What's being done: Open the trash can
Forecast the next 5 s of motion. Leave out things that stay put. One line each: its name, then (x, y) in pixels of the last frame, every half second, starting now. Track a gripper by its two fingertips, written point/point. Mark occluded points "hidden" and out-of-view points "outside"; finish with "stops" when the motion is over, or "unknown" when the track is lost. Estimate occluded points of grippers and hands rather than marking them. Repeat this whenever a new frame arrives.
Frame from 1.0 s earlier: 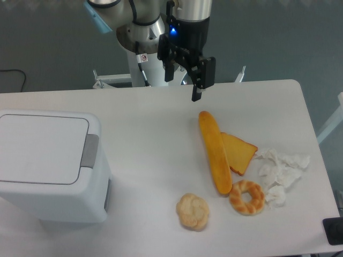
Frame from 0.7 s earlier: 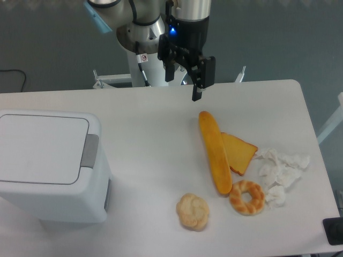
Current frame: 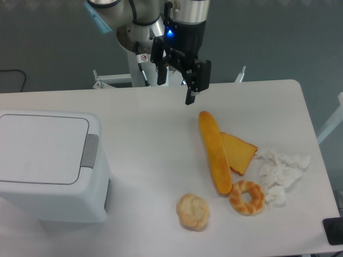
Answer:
gripper: (188, 102)/(162, 84) (186, 102)/(155, 87) (180, 112)/(141, 100) (165, 126)/(123, 115) (148, 138)/(107, 126) (137, 148)/(97, 135) (131, 154)/(92, 140) (132, 159)/(93, 145) (132, 160)/(93, 146) (133, 163)/(94, 150) (129, 165)/(91, 151)

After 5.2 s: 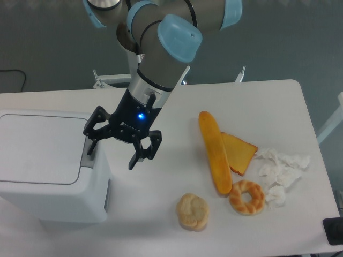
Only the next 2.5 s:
white trash can lid: (40, 149) (40, 149) (21, 132) (4, 126) (2, 133) (2, 135)
gripper: (129, 166)/(91, 152) (129, 167)/(92, 153) (130, 169)/(93, 155) (130, 169)/(93, 155) (135, 169)/(96, 153) (159, 164)/(118, 147)

